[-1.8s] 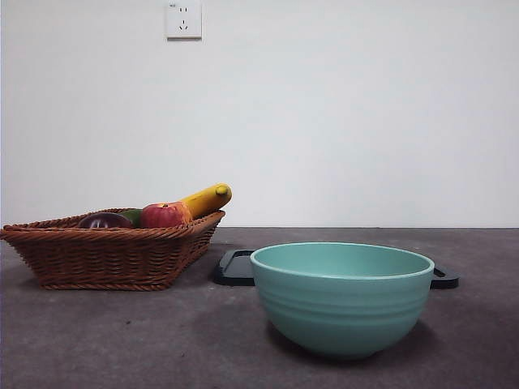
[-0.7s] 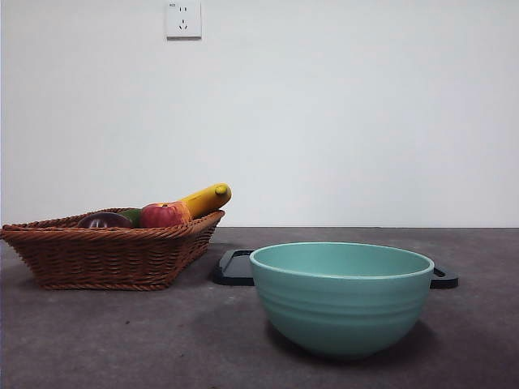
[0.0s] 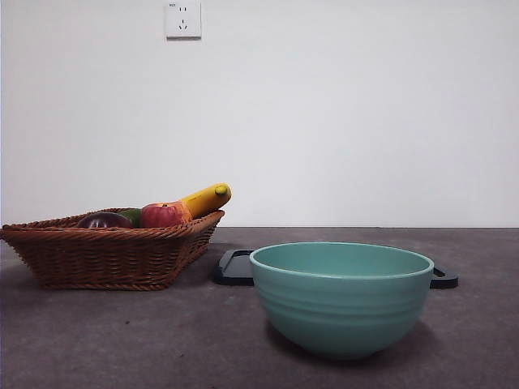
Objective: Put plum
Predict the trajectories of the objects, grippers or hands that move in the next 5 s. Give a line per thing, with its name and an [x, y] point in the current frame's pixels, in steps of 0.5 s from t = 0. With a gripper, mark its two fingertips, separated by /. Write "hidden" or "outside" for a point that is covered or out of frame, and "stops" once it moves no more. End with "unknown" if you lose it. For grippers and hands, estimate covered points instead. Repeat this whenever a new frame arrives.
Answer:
dark red plum: [105, 233] [105, 233] [105, 233] [105, 233] [105, 233] [105, 233] [105, 233] [105, 233] [105, 233] [105, 233] [112, 209]
left gripper: outside outside outside outside [0, 49]/[28, 22] [31, 93]/[81, 68] [71, 148]/[124, 136] [77, 198]/[129, 194] [79, 231]/[130, 231] [84, 237]/[129, 236] [93, 209]/[133, 211]

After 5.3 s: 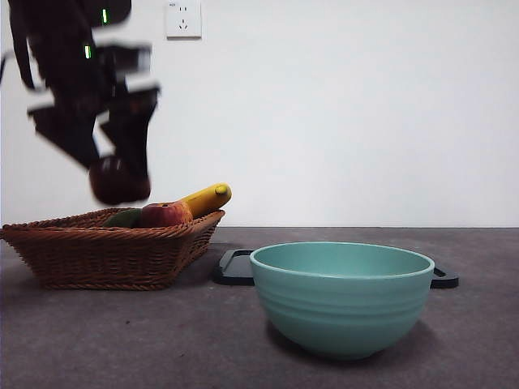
dark red plum: [119, 180] [194, 69] [285, 95] [329, 241] [334, 273] [336, 275] [341, 289] stops
left gripper: [99, 175]/[141, 182] [174, 75]/[218, 58] [260, 102]/[315, 80] [301, 230]/[364, 242] [309, 262]/[369, 285] [308, 262]/[372, 286] [307, 255]/[377, 280] [294, 126]/[354, 105] outside [45, 51]/[73, 0] [46, 50]/[73, 0]

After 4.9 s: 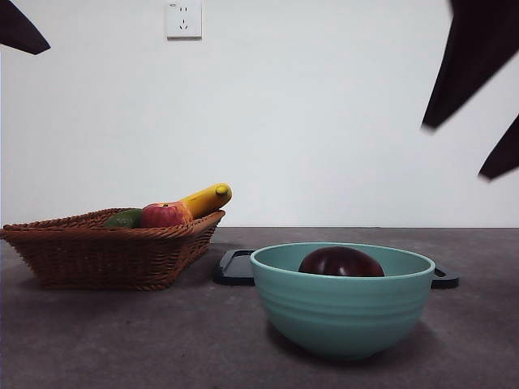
dark red plum: [341, 289] [341, 289] [340, 285] [307, 187] [322, 220] [324, 237] stops
teal bowl: [341, 299] [341, 299] [343, 296] [310, 196] [321, 228] [323, 245] stops
left gripper: [45, 50]/[73, 0] [47, 49]/[75, 0] [47, 49]/[75, 0] [46, 49]/[74, 0] [43, 51]/[72, 0] [40, 53]/[69, 0] [42, 52]/[71, 0] [48, 49]/[75, 0] [48, 49]/[75, 0] [77, 39]/[104, 0] [182, 25]/[212, 11]
right gripper: [427, 128]/[483, 177] [379, 250]/[418, 257] [389, 278]/[398, 272] [353, 185]/[362, 186] [358, 217]/[365, 218] [363, 198]/[375, 201] [390, 74]/[418, 87] [457, 1]/[481, 25] [486, 2]/[508, 34] stops

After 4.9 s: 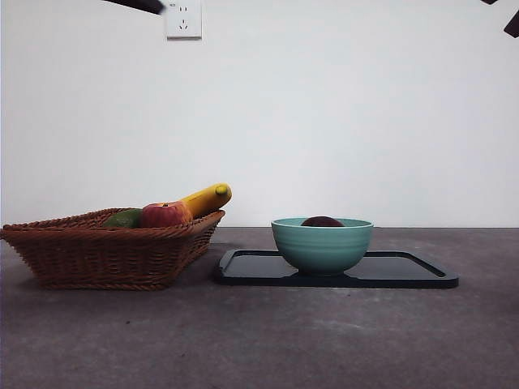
dark red plum: [322, 237] [322, 237] [322, 237] [322, 237] [322, 237] [323, 237] [323, 200] [319, 132] hidden [103, 154] [113, 227]
left gripper: [163, 11]/[191, 0] [254, 84]/[297, 55] [291, 164]/[337, 151] [305, 211]/[349, 208] [307, 223]/[351, 222] [308, 228]/[349, 228] [307, 194]/[344, 193] [301, 125]/[339, 120] outside [81, 144]/[127, 141] [96, 215]/[136, 220]
right gripper: [486, 2]/[508, 34] [486, 2]/[508, 34] [479, 1]/[501, 17] [478, 0]/[500, 11] [478, 0]/[501, 11] [478, 0]/[501, 11] [478, 0]/[501, 11] [478, 0]/[501, 8] stops

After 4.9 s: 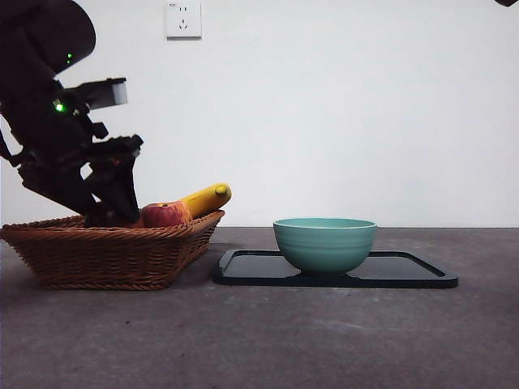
teal bowl: [325, 246] [325, 246] [325, 246] [325, 246] [325, 246] [325, 246] [325, 246] [325, 246] [328, 244] [336, 162] [328, 207]
left gripper: [96, 216]/[135, 222] [96, 207]/[139, 209] [96, 177]/[143, 170] [91, 80]/[130, 40] [61, 59]/[92, 0] [55, 62]/[86, 0] stops
right gripper: [478, 0]/[501, 4] [478, 0]/[501, 4] [478, 0]/[501, 4] [478, 0]/[501, 4] [478, 0]/[501, 4] [430, 58]/[466, 75] [375, 152]/[416, 169] [362, 214]/[386, 220] [368, 225]/[376, 227] [380, 141]/[386, 142] [377, 178]/[385, 175]

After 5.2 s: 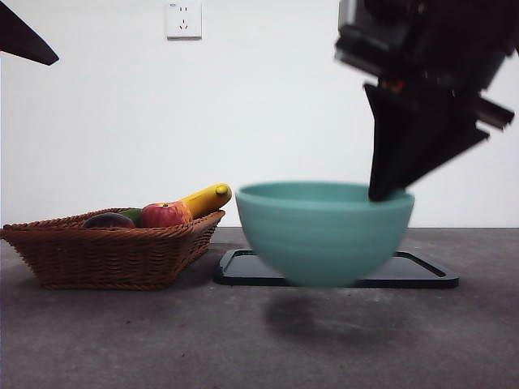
teal bowl: [324, 233] [332, 291] [332, 298] stops
left gripper: [55, 62]/[86, 0] [55, 62]/[86, 0] [55, 62]/[86, 0] [51, 63]/[82, 0] [48, 62]/[75, 3] [58, 36]/[66, 19] [60, 32]/[65, 25] outside outside outside outside
right gripper: [375, 199]/[384, 195] [383, 254]/[391, 250] [365, 249]/[409, 252] [384, 100]/[427, 124] [436, 1]/[467, 41] [446, 8]/[455, 24] [448, 13]/[454, 20] stops

